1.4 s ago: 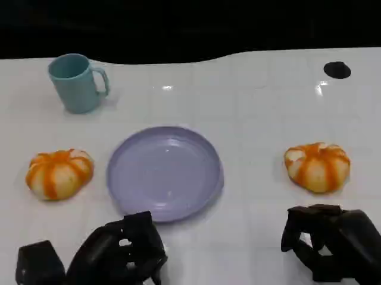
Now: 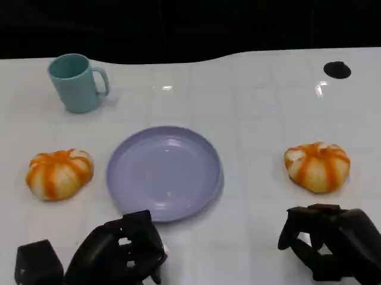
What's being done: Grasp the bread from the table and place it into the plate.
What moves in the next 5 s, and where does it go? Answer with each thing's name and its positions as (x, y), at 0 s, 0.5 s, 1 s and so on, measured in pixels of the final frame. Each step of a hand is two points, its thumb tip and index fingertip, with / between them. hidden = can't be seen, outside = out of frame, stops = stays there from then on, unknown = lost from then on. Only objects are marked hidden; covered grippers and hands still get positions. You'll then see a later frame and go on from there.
orange striped bread roll: (317, 167) (317, 167) (317, 167) (317, 167) (317, 167) (317, 167) (317, 168) (306, 167) (265, 146) (212, 142) (181, 152)
right robot hand: (291, 242)/(281, 248) (299, 226)/(287, 206) (307, 210)/(293, 164) (310, 193)/(294, 132) (308, 189)/(290, 130) (312, 194)/(294, 144) (313, 191)/(299, 155) (298, 186)/(289, 160) (261, 173)/(253, 145) (211, 171)/(202, 143) (182, 180)/(170, 152)

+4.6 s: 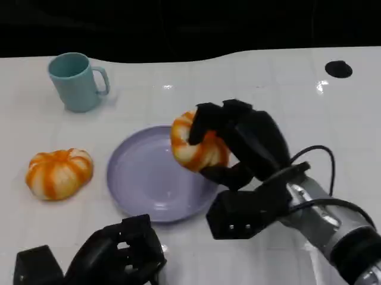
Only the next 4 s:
orange striped bread roll: (201, 142) (176, 155) (163, 171) (158, 178) stops
left robot hand: (157, 284)/(164, 263) (158, 284)/(166, 265) (160, 284)/(168, 265) (161, 284)/(168, 265) (163, 284)/(170, 264) (165, 284)/(172, 262) (164, 284)/(170, 262) (162, 284)/(168, 261) (161, 284)/(167, 261)
right robot hand: (201, 172)/(191, 143) (177, 182)/(165, 154) (171, 189)/(152, 143) (185, 199)/(165, 143) (221, 198)/(200, 153) (264, 204)/(247, 192) (280, 213)/(265, 212) (289, 223)/(276, 224) (295, 230)/(284, 235)

